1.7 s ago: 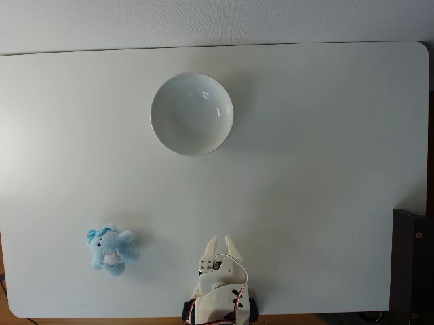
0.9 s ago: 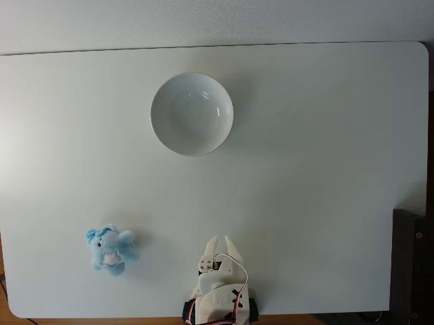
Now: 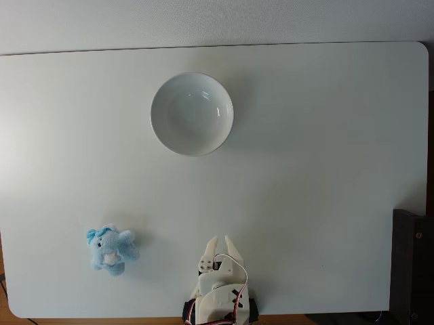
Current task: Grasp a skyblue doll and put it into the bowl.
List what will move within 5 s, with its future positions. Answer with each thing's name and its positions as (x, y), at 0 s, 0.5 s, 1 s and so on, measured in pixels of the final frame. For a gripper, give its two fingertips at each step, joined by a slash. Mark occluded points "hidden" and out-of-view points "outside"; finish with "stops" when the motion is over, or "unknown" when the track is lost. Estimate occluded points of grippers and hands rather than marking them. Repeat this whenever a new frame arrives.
gripper: (223, 215)/(222, 217) (223, 215)/(222, 217) (223, 218)/(222, 219) (223, 245)/(222, 245) (223, 252)/(222, 251) (221, 269)/(210, 254) (187, 277)/(186, 258) (140, 303)/(147, 266) (70, 271)/(103, 253) (46, 256)/(93, 254) (83, 240)/(126, 253)

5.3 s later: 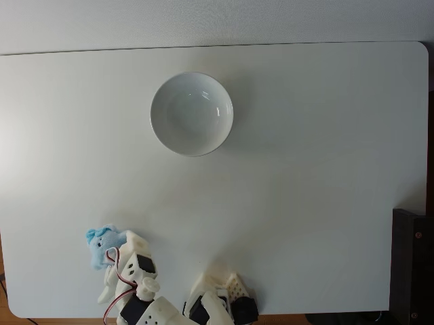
sky-blue plush doll: (113, 249) (113, 249) (109, 243) (97, 219) (97, 218) (99, 220) (100, 222) (100, 222) (99, 223) (97, 224) (96, 215)
gripper: (96, 237)/(138, 254) (99, 230)/(140, 249) (104, 225)/(136, 242) (103, 223)/(104, 224) (94, 224)/(94, 224) (80, 227)/(110, 237) (69, 217)/(104, 228) (78, 219)/(119, 235) (87, 205)/(126, 224) (92, 201)/(128, 222) (83, 194)/(105, 207)

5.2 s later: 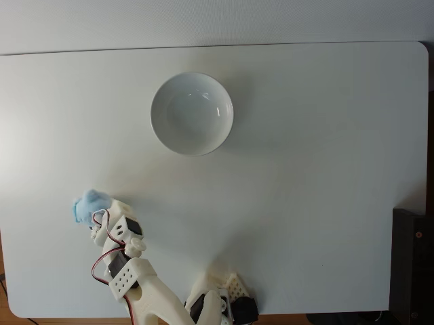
sky-blue plush doll: (96, 210) (122, 183) (148, 156) (172, 122) (179, 92) (190, 101) (198, 112) stops
gripper: (80, 193)/(93, 200) (72, 179)/(76, 182) (119, 144)/(122, 146) (174, 101)/(174, 103) (176, 68)/(176, 72) (186, 66)/(184, 84) (195, 68)/(191, 87) (203, 50)/(199, 60) (199, 55)/(199, 55) (193, 142)/(193, 142) (204, 223)/(204, 223)

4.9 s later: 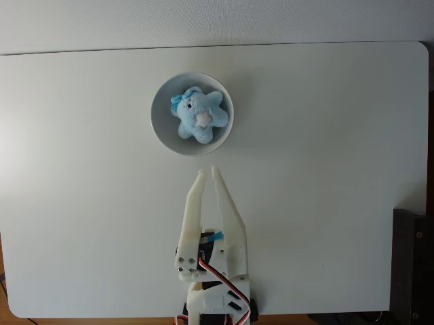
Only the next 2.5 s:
gripper: (202, 221)/(202, 221) (208, 217)/(208, 217) (210, 192)/(210, 192) (213, 209)/(213, 209) stops

